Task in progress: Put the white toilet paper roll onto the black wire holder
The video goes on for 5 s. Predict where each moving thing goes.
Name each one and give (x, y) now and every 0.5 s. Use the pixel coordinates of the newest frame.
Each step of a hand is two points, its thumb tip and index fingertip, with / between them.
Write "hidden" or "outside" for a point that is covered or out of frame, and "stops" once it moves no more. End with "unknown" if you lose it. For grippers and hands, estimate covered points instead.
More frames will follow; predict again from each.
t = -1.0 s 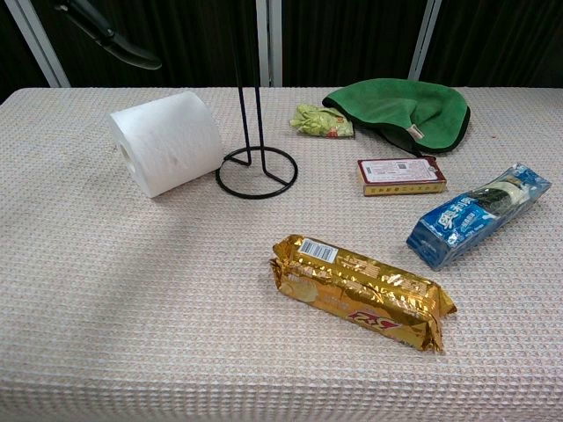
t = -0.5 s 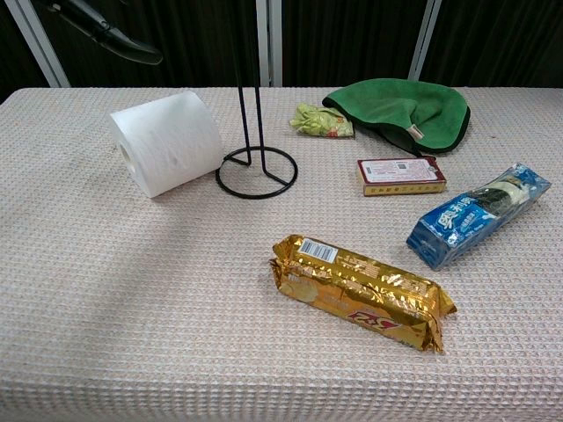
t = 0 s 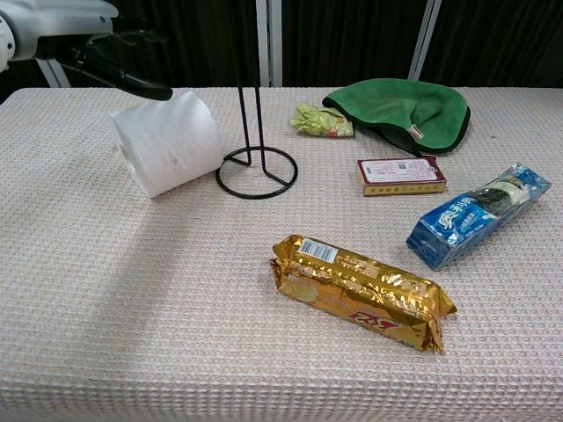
white toilet paper roll: (167, 143) (167, 143) (166, 143) (157, 109) (137, 26) hidden hidden hidden hidden hidden hidden
five-fingered robot hand: (170, 94)/(166, 37) (199, 115)/(179, 85) (197, 142)/(180, 89) (175, 127)/(165, 66) (157, 43)/(136, 0) outside outside outside outside outside outside

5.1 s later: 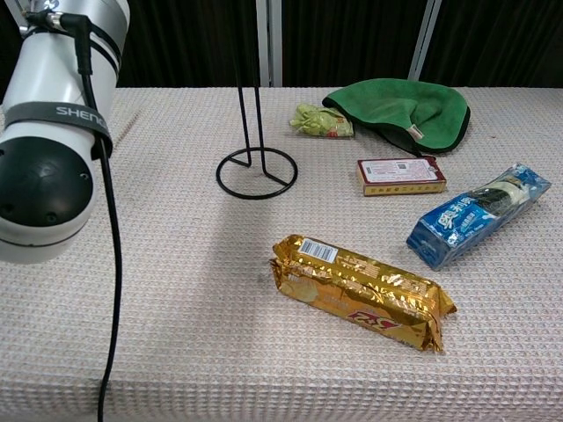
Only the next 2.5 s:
white toilet paper roll: hidden hidden hidden (228, 0) (231, 8) (249, 107)

